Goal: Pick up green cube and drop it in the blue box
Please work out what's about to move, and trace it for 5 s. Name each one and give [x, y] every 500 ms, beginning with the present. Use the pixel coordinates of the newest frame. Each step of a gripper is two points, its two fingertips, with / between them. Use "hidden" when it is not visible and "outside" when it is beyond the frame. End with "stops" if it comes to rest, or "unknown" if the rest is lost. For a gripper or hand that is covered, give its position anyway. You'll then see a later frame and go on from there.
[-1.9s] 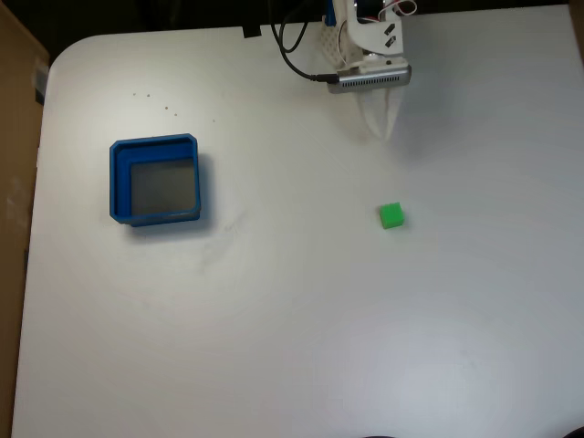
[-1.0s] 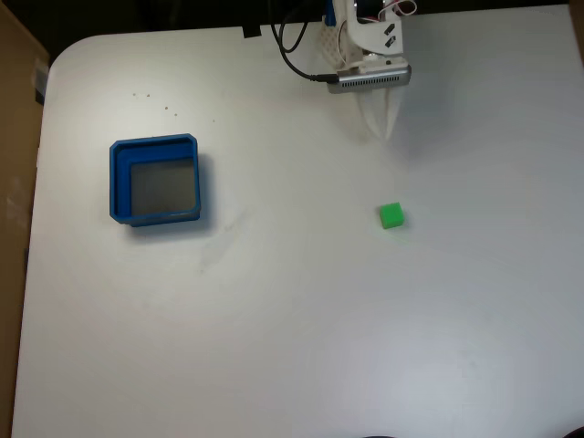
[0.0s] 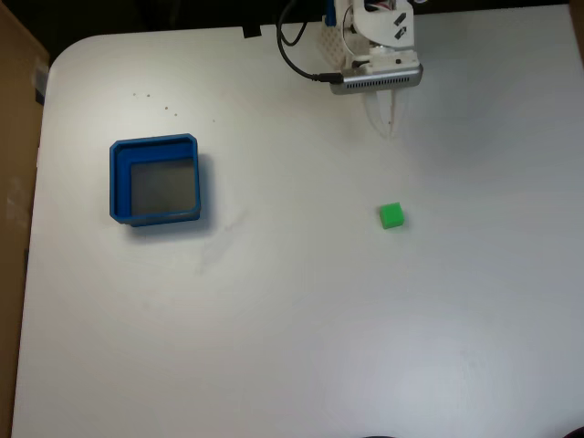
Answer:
white robot gripper: [386, 138]/[392, 138] [394, 152]/[400, 152] [401, 167]/[408, 167] [393, 178]/[409, 176] [384, 189]/[410, 186] [384, 197]/[417, 192] [383, 198]/[416, 194] [381, 205]/[418, 200] [373, 215]/[416, 209] [369, 219]/[412, 214] [371, 221]/[410, 216]

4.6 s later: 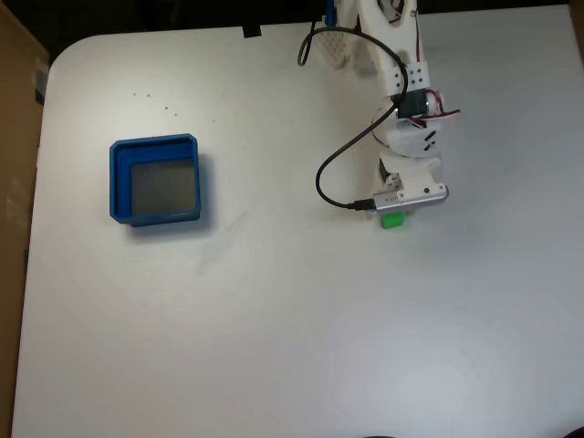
green cube: [391, 215] [393, 215] [394, 215] [395, 215] [395, 215] [396, 213] [396, 204] [387, 190] [354, 174] [288, 154] [226, 132]
white robot gripper: [369, 220]/[412, 214] [372, 221]/[410, 216] [375, 223]/[408, 218] [379, 223]/[408, 219] [382, 222]/[408, 218] [385, 219]/[408, 216] [384, 212]/[408, 208] [374, 197]/[401, 194] [339, 179]/[368, 180] [274, 155]/[300, 164] [213, 130]/[236, 145]

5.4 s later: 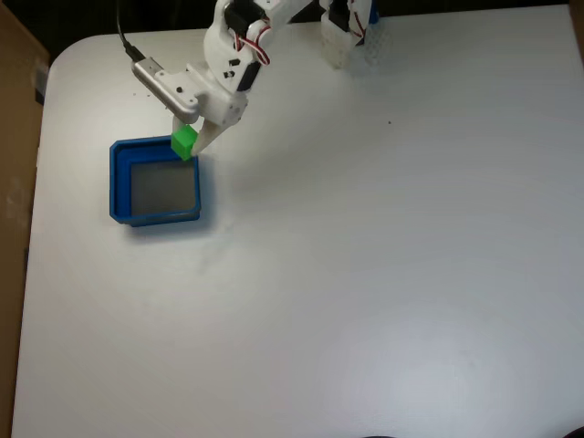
green cube: [185, 142] [153, 149] [155, 156] [149, 163] [152, 173] [157, 177] [158, 178] [161, 183] [163, 197] [162, 203] [162, 203]
white robot gripper: [175, 140]/[193, 156] [143, 146]/[160, 162] [145, 154]/[162, 170] [139, 161]/[155, 176] [143, 170]/[159, 185] [148, 173]/[163, 189] [146, 173]/[163, 189] [143, 169]/[163, 189] [137, 163]/[163, 189] [127, 138]/[155, 169] [114, 101]/[142, 137]

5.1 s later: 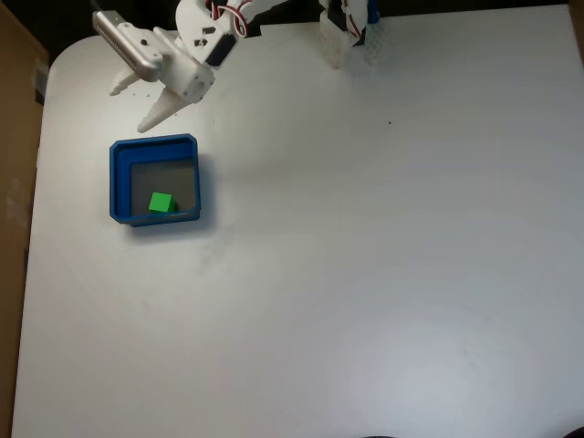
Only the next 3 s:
white robot gripper: [111, 94]/[140, 130] [169, 56]/[203, 89] [218, 40]/[236, 54] [248, 58]/[256, 66] [259, 80]/[264, 87] [284, 107]/[291, 112] [314, 135]/[323, 139]

